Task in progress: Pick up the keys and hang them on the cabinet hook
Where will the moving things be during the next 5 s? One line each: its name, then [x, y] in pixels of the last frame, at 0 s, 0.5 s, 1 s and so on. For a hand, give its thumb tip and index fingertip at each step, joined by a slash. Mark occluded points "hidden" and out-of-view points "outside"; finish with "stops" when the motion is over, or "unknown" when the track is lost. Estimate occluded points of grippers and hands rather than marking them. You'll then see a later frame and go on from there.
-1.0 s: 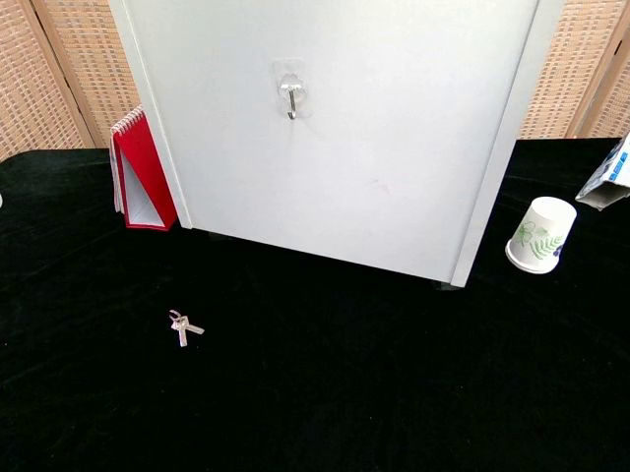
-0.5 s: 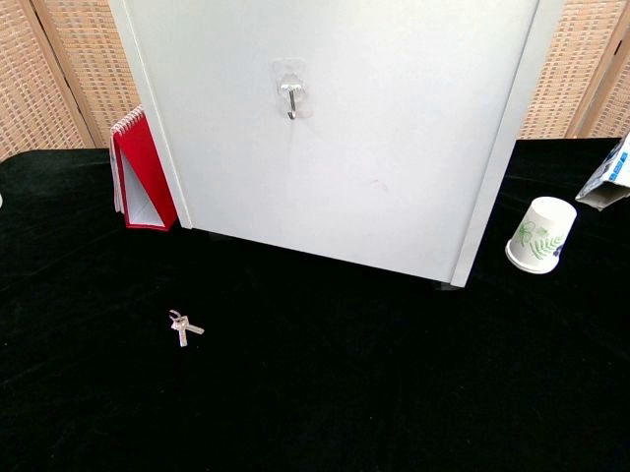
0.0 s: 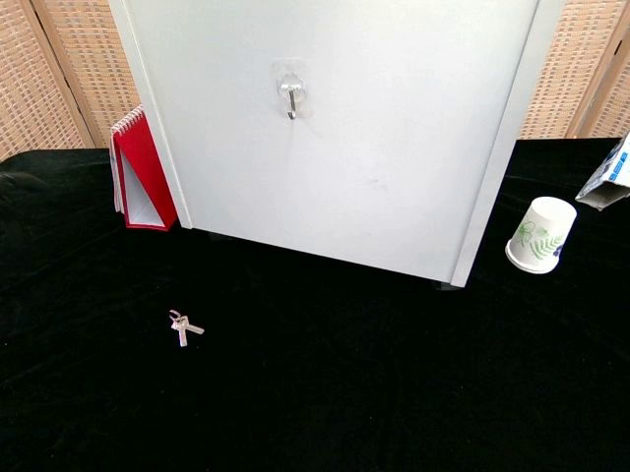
silver keys on a ring: [183, 326] [183, 326] [183, 326] [183, 326] [183, 326] [183, 326] [183, 326] [183, 325] [185, 311] [194, 263] [214, 198]
five-fingered robot hand: [2, 249]/[20, 236] [104, 296]/[111, 280] [142, 308]/[151, 294] [157, 317]/[167, 305] [166, 319]/[175, 308] [171, 317]/[179, 309] [174, 317]/[180, 311] [175, 316]/[180, 311] [175, 299]/[180, 294] [187, 249]/[193, 243] [211, 183]/[218, 179]

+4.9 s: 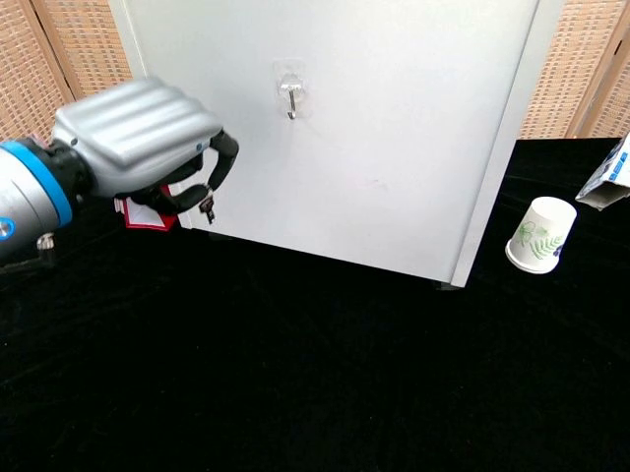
silver keys on a ring: [208, 205] [240, 174] [264, 150] [280, 137] [285, 130] [293, 129] [292, 125] [292, 123] [294, 139] stops
five-fingered robot hand: [205, 190]/[212, 186] [236, 156]/[244, 153] [260, 129]/[268, 126] [276, 115]/[282, 112] [282, 108]/[288, 106] [290, 107]/[297, 106] [289, 101]/[297, 100] [289, 99]/[298, 98] [289, 108]/[296, 93] [272, 110]/[283, 85] [102, 140]/[106, 124]

